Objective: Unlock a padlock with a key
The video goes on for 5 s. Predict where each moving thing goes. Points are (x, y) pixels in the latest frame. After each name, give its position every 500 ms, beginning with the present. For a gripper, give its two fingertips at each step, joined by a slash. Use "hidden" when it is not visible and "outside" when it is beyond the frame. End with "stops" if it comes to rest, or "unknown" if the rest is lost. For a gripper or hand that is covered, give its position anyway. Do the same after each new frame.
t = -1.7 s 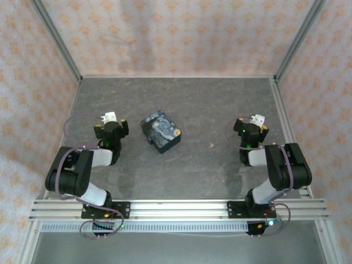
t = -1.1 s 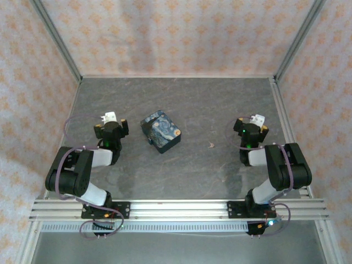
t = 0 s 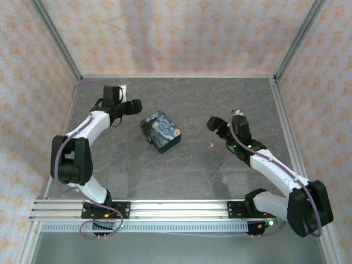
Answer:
Starry Night tin box: (161, 131) (164, 128) (166, 126) (167, 124) stops
small teal padlock: (150, 141) (158, 140) (165, 140) (168, 138) stops
robot's left gripper: (127, 105)/(140, 104) (142, 119)/(153, 119) (145, 128)/(156, 128) (150, 129)/(162, 128) (142, 123)/(156, 122) (136, 132)/(150, 130) (138, 136)/(152, 133) (138, 136)/(152, 133) (138, 137)/(151, 134) (138, 137)/(151, 133) (154, 119)/(167, 116)
robot's right gripper: (208, 122)/(221, 126) (173, 142)/(184, 144) (172, 127)/(180, 130) (175, 115)/(183, 119) (192, 119)/(203, 122) (211, 139)/(219, 139) (208, 146)/(216, 146) (210, 148)/(214, 148) (210, 144)/(210, 144) (211, 140)/(211, 140) (204, 118)/(204, 118)

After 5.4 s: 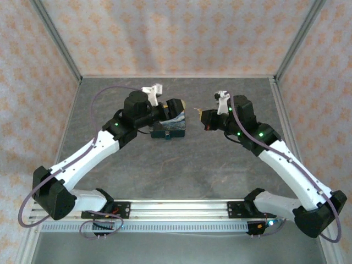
small keys on ring: (199, 110) (202, 108) (205, 104) hidden hidden hidden hidden (184, 104) (186, 105) stops
robot's left gripper: (175, 108)/(186, 105) (188, 105)/(197, 102) (185, 103)/(194, 93) (190, 108)/(198, 96) (193, 108)/(198, 99) (193, 106)/(196, 101) (193, 103)/(193, 103) (185, 95)/(185, 94) (186, 97)/(186, 97) (189, 95)/(189, 95) (189, 90)/(189, 90)
robot's right gripper: (199, 115)/(199, 115) (202, 113)/(203, 113) (205, 108)/(205, 108) (199, 104)/(200, 104) (193, 106)/(193, 106) (193, 108)/(193, 108) (192, 108)/(192, 108) (200, 119)/(212, 110) (195, 111)/(204, 109) (190, 100)/(192, 100) (187, 100)/(187, 100)

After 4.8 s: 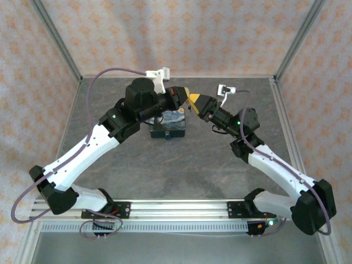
robot's left gripper: (189, 91)/(189, 91) (189, 90)/(189, 90) (188, 90)/(188, 90) (186, 89)/(187, 89) (179, 91)/(187, 89) (185, 96)/(191, 94) (188, 99)/(191, 98) stops
robot's right gripper: (188, 99)/(188, 100) (186, 100)/(186, 100) (186, 101)/(185, 101) (185, 102)/(185, 102) (186, 105)/(186, 105) (187, 108)/(187, 108) (189, 108)/(189, 108) (189, 108)/(189, 108) (189, 107)/(191, 106) (190, 105)/(191, 104) (188, 104)/(189, 104)

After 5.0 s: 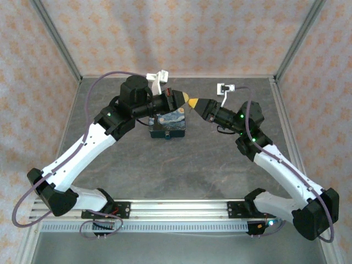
small keys on ring: (190, 106) (188, 104) (188, 103) (187, 102) (188, 103) (191, 101) (186, 96) hidden hidden hidden hidden
robot's left gripper: (189, 98)/(189, 98) (188, 98)/(188, 98) (185, 97)/(185, 97) (185, 96)/(185, 96) (182, 98)/(187, 96) (156, 110)/(172, 106) (149, 146)/(165, 143) (155, 142)/(171, 143) (163, 138)/(179, 142) (166, 135)/(182, 139) (174, 132)/(187, 137)
robot's right gripper: (188, 104)/(189, 104) (187, 105)/(188, 104) (186, 105)/(187, 105) (187, 104)/(187, 104) (188, 104)/(188, 104) (193, 104)/(193, 104) (186, 95)/(186, 95) (179, 90)/(179, 90) (177, 96)/(177, 96) (177, 99)/(177, 99) (175, 100)/(175, 100)

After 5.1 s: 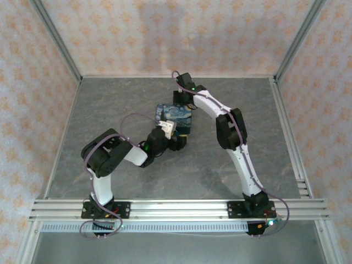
Starry Night tin box: (173, 119) (175, 117) (177, 117) (177, 118) (177, 119) (178, 119) (179, 119) (183, 119) (185, 118) (188, 118) (189, 117)
small teal padlock: (174, 134) (175, 131) (175, 130) (175, 131) (176, 131) (176, 132) (178, 132) (181, 132) (183, 131) (186, 130) (188, 130)
robot's left gripper: (175, 131)/(187, 136) (175, 130)/(187, 134) (177, 129)/(186, 132) (178, 131)/(185, 134) (179, 131)/(186, 134) (176, 132)/(186, 135) (178, 132)/(188, 135) (182, 132)/(188, 134) (184, 132)/(190, 134) (187, 132)/(192, 134) (189, 132)/(196, 135)

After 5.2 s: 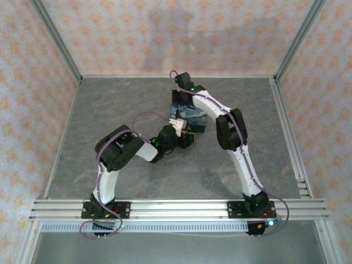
Starry Night tin box: (189, 118) (189, 118) (190, 118) (189, 119) (188, 121) (188, 121) (189, 119) (195, 120) stops
robot's left gripper: (188, 132)/(195, 135) (189, 134)/(194, 136) (194, 134)/(198, 136) (187, 134)/(196, 137) (182, 135)/(191, 138) (180, 134)/(192, 138) (183, 132)/(193, 137) (186, 132)/(195, 136) (190, 133)/(198, 137) (192, 135)/(200, 139) (196, 137)/(202, 141)
robot's right gripper: (174, 98)/(174, 98) (174, 99)/(174, 99) (174, 99)/(174, 99) (174, 100)/(174, 100) (185, 96)/(185, 96) (198, 96)/(198, 96) (204, 102)/(204, 102) (200, 102)/(200, 102) (193, 101)/(193, 101) (185, 99)/(185, 99) (179, 101)/(179, 101)

